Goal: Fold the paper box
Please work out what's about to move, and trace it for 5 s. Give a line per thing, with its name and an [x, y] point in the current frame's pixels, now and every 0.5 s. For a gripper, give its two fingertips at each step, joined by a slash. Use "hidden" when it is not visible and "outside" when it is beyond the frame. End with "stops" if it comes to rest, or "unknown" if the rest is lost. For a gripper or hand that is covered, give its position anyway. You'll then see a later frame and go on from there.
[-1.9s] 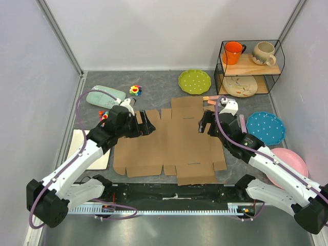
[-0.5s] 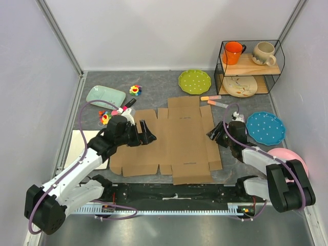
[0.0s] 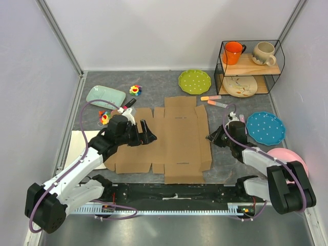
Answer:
brown cardboard box: [160, 140] [166, 136] [170, 149] [170, 155] [168, 157] [167, 157] [169, 156] [186, 145] [190, 143] [181, 157] [179, 155]
robot's left gripper: [143, 139]/[156, 138] [142, 122]/[155, 120] [148, 105]/[162, 108] [160, 100]/[171, 108] [166, 106]/[172, 114] [168, 105]/[174, 112] [171, 117]/[172, 118] [170, 104]/[170, 104] [162, 106]/[162, 106] [149, 133]/[149, 133] [148, 118]/[148, 118]
robot's right gripper: [207, 137]/[207, 137] [210, 119]/[210, 119] [213, 123]/[213, 123] [212, 136]/[212, 136] [210, 137]/[210, 137] [209, 138]/[209, 138] [207, 138]/[207, 138] [206, 122]/[222, 121] [211, 123]/[227, 123] [202, 126]/[216, 126] [190, 108]/[204, 106]

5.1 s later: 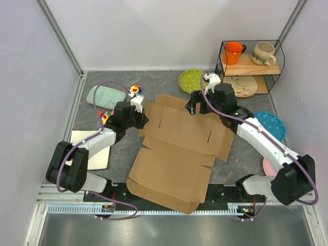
brown cardboard box: [179, 153] [179, 155] [178, 156] [177, 157] [177, 158] [175, 159] [170, 160] [165, 162] [163, 163] stops
robot's left gripper: [148, 119]/[148, 119] [150, 119]/[150, 119] [149, 119]/[149, 119] [149, 120]/[149, 120] [149, 120]/[149, 120] [149, 121]/[149, 121] [144, 119]/[148, 121] [136, 113]/[142, 114] [136, 128]/[143, 129] [133, 139]/[142, 139] [135, 138]/[142, 138]
robot's right gripper: [186, 106]/[201, 102] [179, 100]/[192, 93] [180, 108]/[190, 102] [182, 110]/[188, 106] [180, 112]/[185, 108] [180, 114]/[184, 111] [181, 115]/[181, 115] [178, 115]/[178, 115] [179, 120]/[179, 120] stops

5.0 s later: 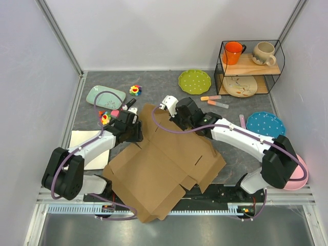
brown cardboard box: [162, 164] [162, 164] [163, 165] [163, 167] [165, 167] [166, 169] [170, 170] [172, 172] [171, 175] stops
robot's left gripper: [135, 138]/[142, 138] [133, 135]/[142, 135] [141, 138]/[143, 138] [158, 145]/[159, 145] [139, 132]/[151, 132] [134, 142]/[144, 142] [147, 144]/[148, 144] [152, 150]/[153, 150] [155, 150]/[159, 152] [148, 128]/[159, 132] [151, 113]/[152, 114]
robot's right gripper: [178, 120]/[178, 120] [176, 121]/[176, 121] [177, 121]/[177, 121] [175, 122]/[175, 122] [177, 123]/[177, 123] [179, 125]/[179, 125] [179, 126]/[179, 126] [179, 126]/[179, 126] [180, 128]/[180, 128] [180, 128]/[180, 128] [178, 130]/[178, 130]

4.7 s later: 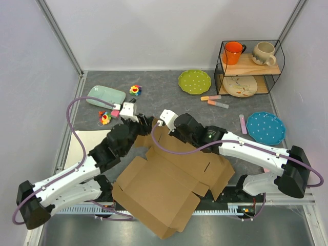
brown cardboard box: [171, 176] [172, 175] [172, 174] [174, 170] [176, 167] [177, 167] [179, 168] [181, 169] [182, 168] [182, 170] [181, 173]
robot's left gripper: [144, 115]/[152, 116] [157, 115]/[158, 115] [158, 127]/[159, 128] [133, 121]/[143, 120] [137, 128]/[148, 128] [144, 126]/[146, 126] [149, 130]/[149, 130] [153, 142]/[153, 142] [159, 143]/[159, 143] [155, 149]/[159, 150] [154, 148]/[157, 149]
robot's right gripper: [179, 129]/[179, 129] [179, 130]/[179, 130] [179, 130]/[179, 130] [181, 125]/[181, 125] [180, 124]/[180, 124] [181, 124]/[181, 124] [183, 123]/[183, 123] [183, 125]/[183, 125] [187, 127]/[187, 127] stops

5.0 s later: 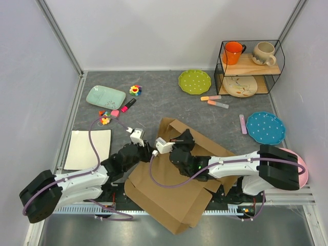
brown cardboard box: [180, 173] [182, 150] [182, 155] [182, 155] [182, 155] [183, 156] [183, 158] [181, 162] [181, 163] [184, 159] [185, 159]
robot's left gripper: [154, 148]/[157, 149] [153, 134]/[158, 135] [148, 130]/[154, 130] [151, 126]/[158, 127] [160, 127]/[160, 127] [162, 129]/[162, 129] [169, 131]/[170, 132] [159, 134]/[162, 135] [142, 134]/[148, 133] [147, 127]/[153, 126] [162, 125]/[167, 127]
robot's right gripper: [187, 129]/[187, 129] [183, 114]/[183, 114] [186, 118]/[186, 118] [188, 118]/[188, 118] [188, 118]/[188, 118] [190, 118]/[190, 118] [192, 119]/[192, 119] [193, 122]/[193, 122] [191, 124]/[191, 124] [189, 120]/[189, 120] [190, 121]/[190, 121]

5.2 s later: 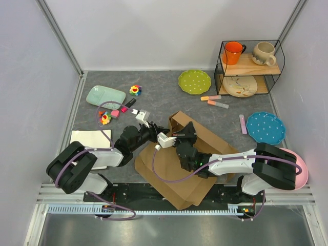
brown cardboard box: [185, 159] [185, 158] [185, 159] [185, 160] [182, 163] [180, 165] [173, 164] [175, 158] [180, 157] [175, 157] [176, 159]
robot's left gripper: [164, 127]/[169, 129] [167, 124]/[176, 128] [170, 123]/[179, 128] [173, 121]/[181, 128] [179, 118]/[182, 121] [179, 119]/[180, 120] [175, 116]/[175, 117] [170, 112]/[170, 112] [157, 114]/[157, 114] [145, 122]/[145, 122] [145, 124]/[145, 124]
robot's right gripper: [190, 121]/[190, 121] [192, 121]/[192, 121] [193, 121]/[193, 121] [193, 121]/[193, 121] [191, 122]/[191, 122] [190, 122]/[190, 122] [182, 122]/[194, 108] [171, 117]/[189, 104] [204, 105]/[225, 105] [215, 120]/[231, 123] [205, 138]/[220, 141]

